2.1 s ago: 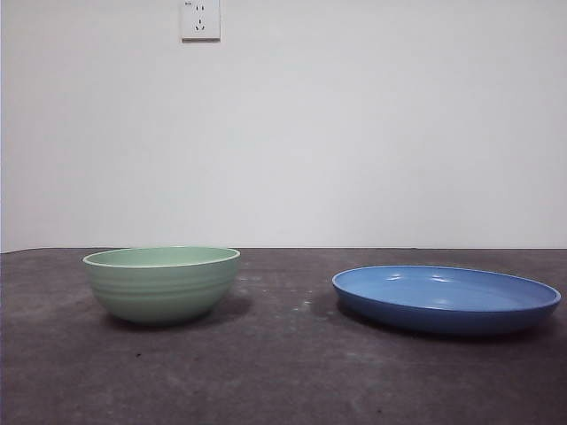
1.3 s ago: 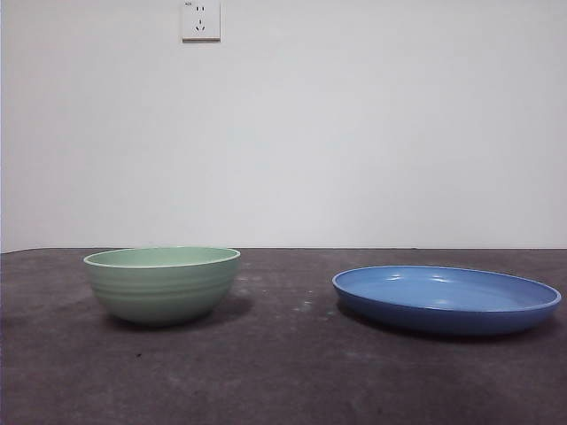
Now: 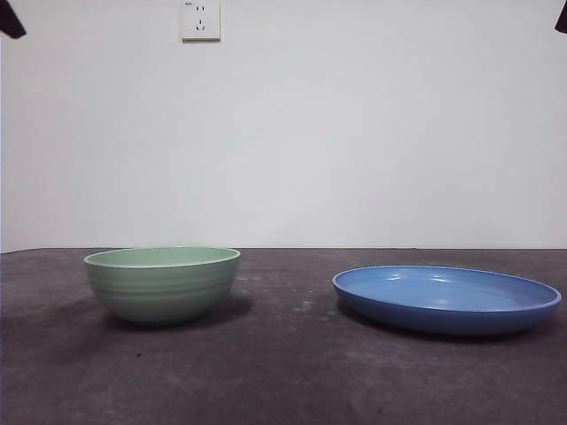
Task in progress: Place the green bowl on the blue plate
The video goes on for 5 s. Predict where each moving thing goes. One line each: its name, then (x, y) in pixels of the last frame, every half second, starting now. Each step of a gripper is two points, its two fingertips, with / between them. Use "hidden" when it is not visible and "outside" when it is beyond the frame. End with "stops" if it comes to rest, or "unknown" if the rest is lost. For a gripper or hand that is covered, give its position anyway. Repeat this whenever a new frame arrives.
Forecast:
green bowl: (162, 284) (162, 284) (162, 284) (162, 284) (162, 284) (169, 265) (221, 201) (314, 167) (389, 212) (429, 253) (432, 270)
left gripper: (16, 38)/(25, 34) (28, 63)/(57, 43) (41, 152)/(107, 117) (69, 241)/(135, 226) (82, 272)/(123, 265) (100, 258)/(119, 256) (150, 192)/(169, 191) (243, 166)/(260, 163) (318, 215)/(331, 211) (357, 252)/(370, 249) (359, 264)/(378, 260)
right gripper: (556, 28)/(564, 33) (555, 27)/(563, 31) (555, 27)/(563, 31) (554, 27)/(563, 31) (553, 26)/(562, 31) (552, 26)/(562, 30) (552, 26)/(562, 30) (555, 16)/(563, 19) (560, 0)/(565, 3) outside outside

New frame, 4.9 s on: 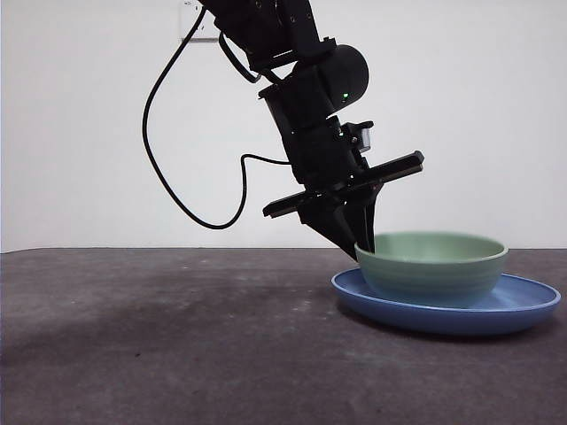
left gripper: (359, 263)/(372, 260) (358, 268)/(401, 255) (322, 162)/(371, 144) (258, 26)/(302, 3) (194, 73)/(240, 30) (165, 75)/(204, 12) (163, 47)/(197, 0) stops
right gripper: outside outside outside outside outside outside outside outside (534, 250)/(565, 261) (519, 288)/(551, 298) (528, 294)/(540, 298)

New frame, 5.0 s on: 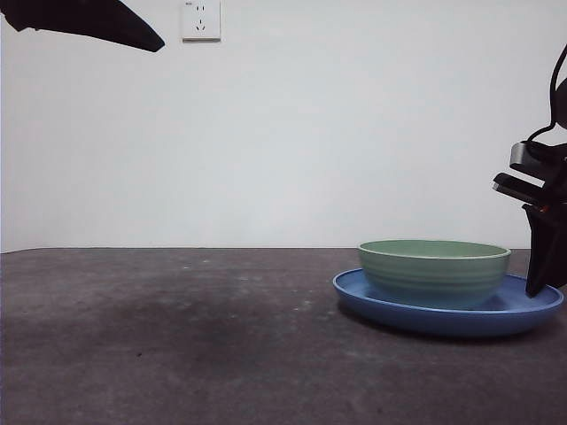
green bowl: (434, 275) (381, 243) (282, 199) (251, 254) (252, 274) stops
blue plate: (447, 301) (394, 270) (288, 228) (259, 281) (260, 297) stops
left gripper: (162, 48)/(196, 0) (155, 52)/(190, 0) (154, 54)/(189, 0) (154, 54)/(189, 0) (154, 54)/(189, 0) (154, 54)/(189, 0) (154, 54)/(189, 0) (154, 54)/(189, 0) (160, 35)/(178, 0) (165, 19)/(172, 3) (166, 16)/(171, 5)
right gripper: (530, 296)/(542, 299) (476, 259)/(487, 262) (378, 224)/(388, 225) (347, 271)/(357, 273) (335, 278)/(365, 296) (376, 165)/(409, 183) (422, 31)/(454, 62) (441, 8)/(472, 22) outside outside outside

